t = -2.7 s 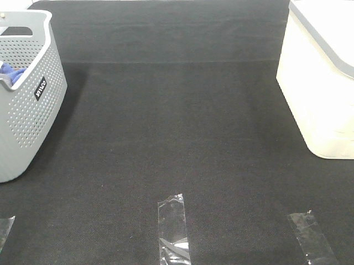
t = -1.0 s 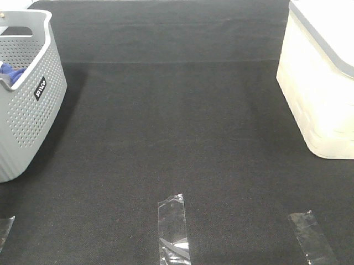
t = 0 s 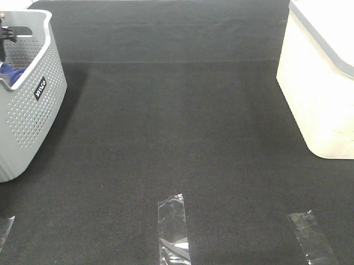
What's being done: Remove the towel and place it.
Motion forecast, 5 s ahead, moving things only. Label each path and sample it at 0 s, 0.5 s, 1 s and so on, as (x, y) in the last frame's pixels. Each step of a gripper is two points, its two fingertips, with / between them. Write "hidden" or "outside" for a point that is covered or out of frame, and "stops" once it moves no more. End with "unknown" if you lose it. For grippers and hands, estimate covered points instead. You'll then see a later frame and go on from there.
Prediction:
grey towel: (4, 80) (4, 80) (4, 78) (4, 73) (8, 57) (15, 43) (31, 35) (59, 36) (109, 44) (131, 54) (132, 53)
right gripper: outside outside outside outside outside outside outside outside (299, 100)/(299, 109) (266, 85)/(266, 93) (220, 81)/(225, 91)

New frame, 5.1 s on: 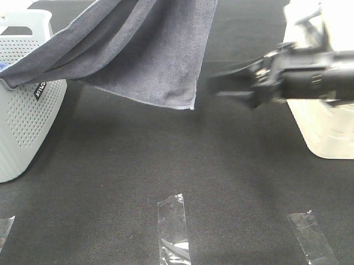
grey towel: (132, 51) (133, 53) (133, 53) (133, 54) (135, 56) (146, 69) (159, 78) (189, 65) (190, 54) (186, 58) (199, 71)
right gripper: (208, 83)/(215, 94) (186, 99)/(193, 108) (178, 97)/(185, 105) (166, 105)/(173, 113) (169, 107)/(177, 114) (199, 112)/(204, 118) (225, 117)/(227, 121) outside outside outside outside

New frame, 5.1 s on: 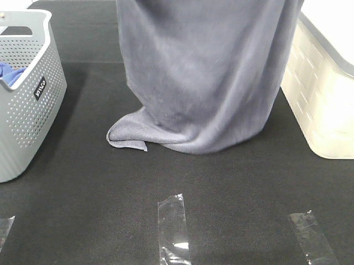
grey towel: (205, 75) (197, 73) (181, 26) (194, 41) (201, 57) (199, 87) (183, 119) (177, 157) (173, 181) (173, 184) (173, 185)
left gripper: outside outside outside outside outside (111, 70)/(116, 70) (91, 141)/(96, 141) (60, 212)/(66, 212) (42, 255)/(48, 255) outside outside
right gripper: outside outside outside outside outside (294, 75)/(298, 78) (305, 149)/(309, 152) (320, 204)/(324, 209) (329, 237)/(333, 243) outside outside

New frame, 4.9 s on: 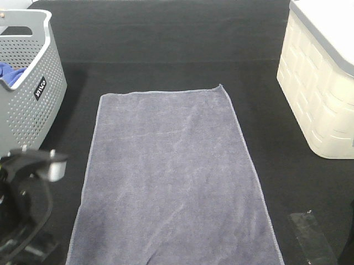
left gripper: outside outside outside (85, 107)/(110, 112) (79, 83)/(110, 90) (91, 78)/(120, 80) (107, 68)/(134, 69) stops
right gripper: outside outside outside (297, 90)/(334, 97) (254, 43)/(283, 43) (233, 32)/(255, 32) (219, 66)/(239, 65) (217, 80)/(235, 78) (215, 90)/(228, 90) (219, 93)/(223, 93) (222, 94)/(224, 94)

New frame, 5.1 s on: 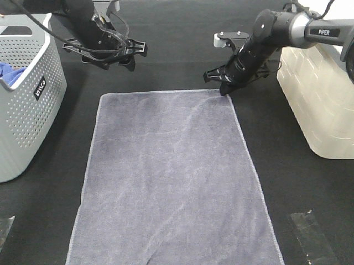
grey towel: (173, 185) (176, 184) (179, 183) (179, 183) (179, 181) (180, 177) (178, 170) (176, 163) (175, 163) (175, 166) (175, 166)
left gripper: (105, 70)/(133, 71) (102, 82)/(128, 82) (101, 93)/(126, 92) (111, 98)/(128, 96) (121, 93)/(126, 93) (129, 79)/(133, 78) (121, 58)/(124, 58) (115, 41)/(118, 41) (119, 39)/(122, 39) (122, 39)/(127, 40) (121, 37)/(131, 38)
right gripper: (222, 94)/(225, 94) (230, 86)/(233, 85) (237, 78)/(240, 78) (237, 78)/(240, 78) (236, 75)/(239, 74) (234, 65)/(238, 64) (232, 53)/(235, 52) (229, 47)/(233, 47) (226, 54)/(230, 55) (223, 61)/(229, 63) (220, 65)/(230, 65)

